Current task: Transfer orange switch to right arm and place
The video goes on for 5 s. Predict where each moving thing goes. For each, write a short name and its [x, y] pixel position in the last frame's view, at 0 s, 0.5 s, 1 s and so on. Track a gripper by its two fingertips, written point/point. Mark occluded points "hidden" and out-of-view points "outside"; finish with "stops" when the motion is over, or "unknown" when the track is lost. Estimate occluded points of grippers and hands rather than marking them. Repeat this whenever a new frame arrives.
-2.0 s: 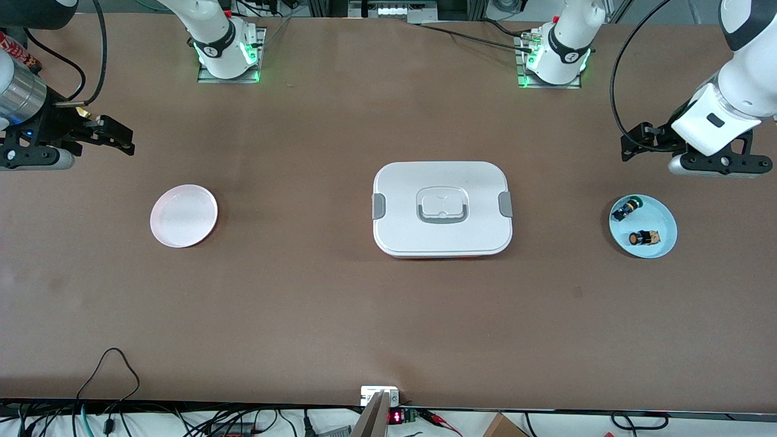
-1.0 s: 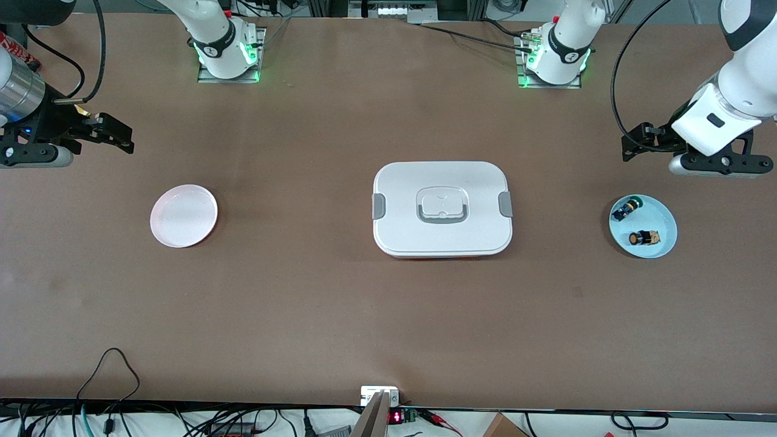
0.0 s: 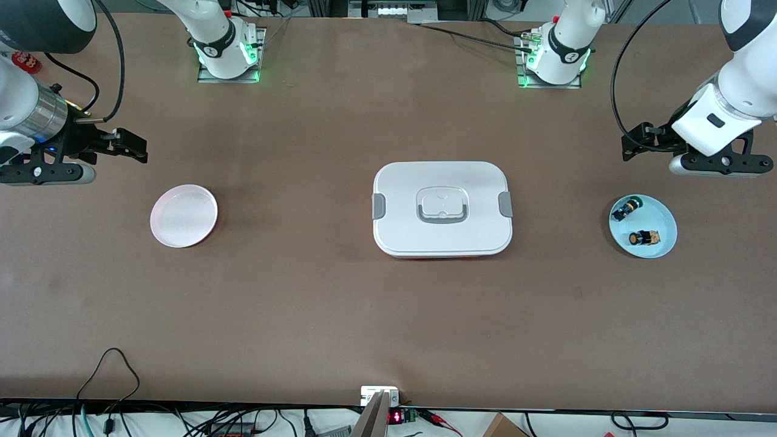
robot's left gripper: [625, 157]/[672, 159] [627, 169]/[672, 167] [629, 166]/[671, 162] [636, 186]/[675, 179] [632, 224]/[667, 219] [638, 236]/[670, 233] [635, 242]/[667, 242] [632, 239]/[662, 239] [629, 238]/[656, 238] [628, 238]/[651, 237] [633, 226]/[656, 226]
robot's right gripper: [96, 160]/[143, 159] [102, 160]/[149, 158] [104, 160]/[151, 158] [111, 159]/[158, 156] [121, 158]/[169, 153] [122, 157]/[169, 152] [136, 153]/[183, 146] [139, 148]/[185, 141] [156, 140]/[199, 132] [144, 143]/[187, 136] [145, 143]/[188, 137]

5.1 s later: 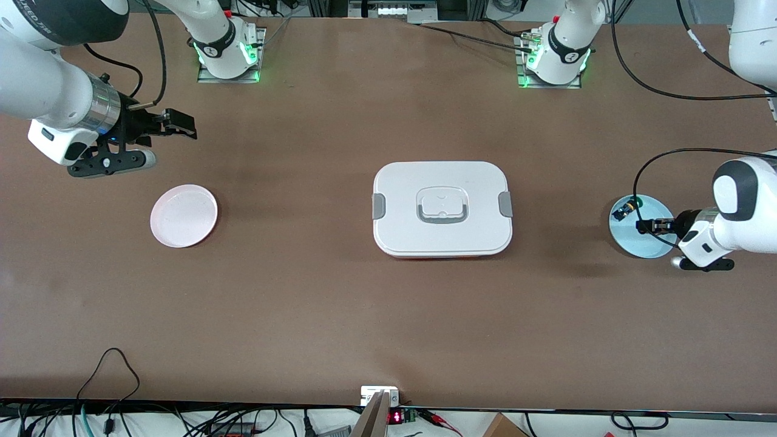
orange and black switch: [652, 227] [625, 228] [557, 212] [490, 188] [414, 171] [357, 168] [330, 168] [323, 168] [320, 167] [311, 164] [310, 164]
robot's left gripper: [637, 226]/[661, 226] [612, 228]/[635, 233] [543, 208]/[560, 218] [488, 176]/[491, 199] [412, 157]/[412, 189] [349, 145]/[349, 180] [320, 150]/[324, 185] [317, 153]/[322, 188] [314, 152]/[319, 186] [303, 146]/[309, 180] [303, 146]/[309, 181]
robot's right gripper: [151, 142]/[193, 135] [176, 138]/[215, 128] [206, 126]/[237, 113] [251, 145]/[265, 137] [265, 152]/[260, 155] [284, 161]/[274, 178] [306, 167]/[296, 187] [323, 166]/[317, 186] [325, 166]/[319, 186] [326, 164]/[321, 183] [328, 166]/[326, 175]

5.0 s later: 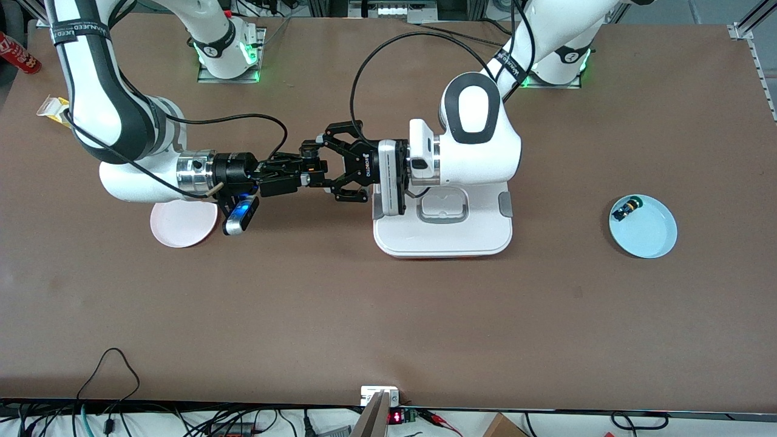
orange and black switch: [310, 164] [307, 165] [293, 167] [267, 169] [238, 171] [208, 173] hidden hidden hidden hidden hidden
robot's left gripper: [303, 146]/[309, 181] [304, 142]/[311, 184] [315, 142]/[320, 189] [341, 136]/[339, 182] [378, 112]/[377, 156] [432, 110]/[440, 149] [494, 130]/[520, 161] [543, 159]/[583, 181] [590, 186]/[636, 200] [609, 184]/[656, 190] [617, 160]/[665, 163]
robot's right gripper: [328, 166]/[326, 175] [325, 167]/[322, 174] [315, 170]/[313, 175] [286, 168]/[283, 171] [248, 173]/[248, 175] [217, 182]/[226, 180] [179, 189]/[191, 181] [169, 210]/[179, 197] [167, 220]/[173, 206] [177, 224]/[182, 210] [179, 228]/[182, 215]

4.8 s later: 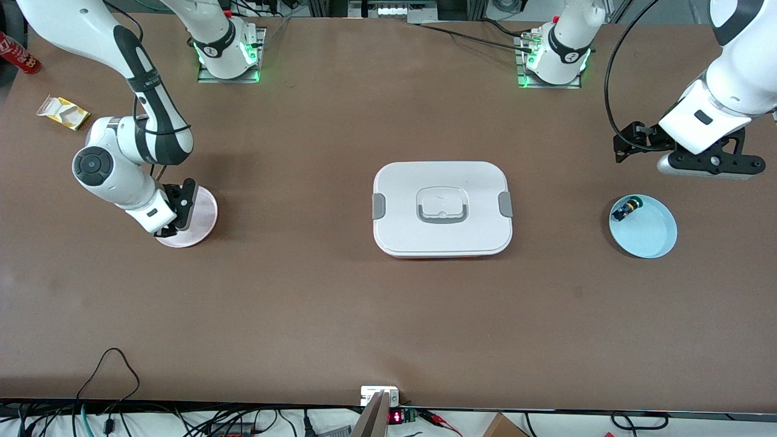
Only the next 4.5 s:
robot's left gripper: [618, 159]/[667, 163] [616, 161]/[664, 162] [620, 162]/[667, 161] [621, 166]/[668, 165] [632, 175]/[677, 176] [626, 174]/[670, 176] stops
robot's right gripper: [180, 228]/[183, 215] [185, 221]/[187, 208] [186, 220]/[189, 203] [177, 231]/[184, 200] [156, 212]/[178, 180] [152, 180]/[186, 162] [133, 162]/[175, 153] [90, 159]/[133, 156] [82, 157]/[125, 157] [86, 134]/[129, 136]

